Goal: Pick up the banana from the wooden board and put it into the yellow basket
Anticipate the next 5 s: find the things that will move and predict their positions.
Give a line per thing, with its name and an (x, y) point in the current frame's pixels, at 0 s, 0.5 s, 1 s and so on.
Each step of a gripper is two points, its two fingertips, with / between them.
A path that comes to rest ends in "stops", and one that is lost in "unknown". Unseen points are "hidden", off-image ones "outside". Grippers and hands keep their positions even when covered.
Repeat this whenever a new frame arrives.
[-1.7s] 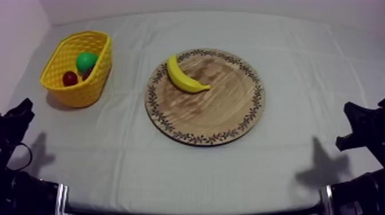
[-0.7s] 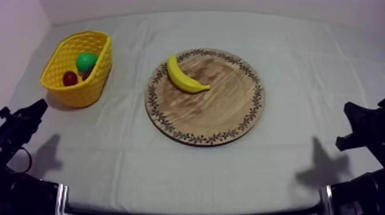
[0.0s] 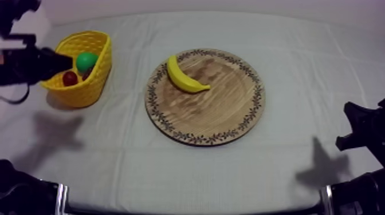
robot's left gripper: (70, 68)/(70, 68) (122, 34)/(122, 34) (161, 32)/(161, 32) (165, 18)/(166, 18) (161, 30)/(165, 27) (146, 41)/(180, 16) (140, 50)/(183, 25) (150, 65)/(187, 48) (157, 78)/(191, 65) (162, 84)/(191, 73) (166, 85)/(178, 81)

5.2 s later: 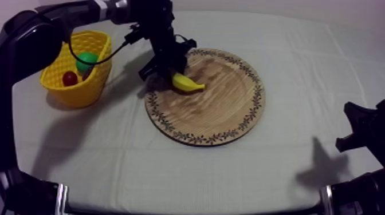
yellow banana: (180, 77) (185, 54) (185, 35) (171, 30) (132, 34) (91, 36) (67, 37) (63, 41) (72, 56) (76, 65) (82, 69)
robot's left gripper: (166, 82)/(178, 77) (171, 61)/(183, 56) (169, 39)/(182, 34) (157, 33)/(171, 29) (122, 38)/(136, 36) (81, 40)/(93, 38) (56, 42)/(68, 39) (56, 45)/(68, 42) (67, 60)/(78, 59) (68, 69)/(84, 66) (59, 65)/(91, 60)

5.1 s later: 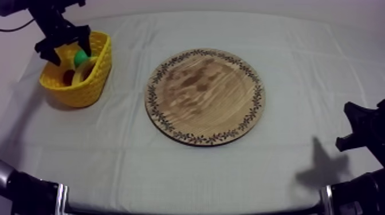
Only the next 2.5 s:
robot's left gripper: (58, 63)/(91, 57) (56, 54)/(79, 50) (42, 62)/(53, 60) (37, 75)/(38, 75) (29, 104)/(29, 104) (31, 113)/(31, 113)

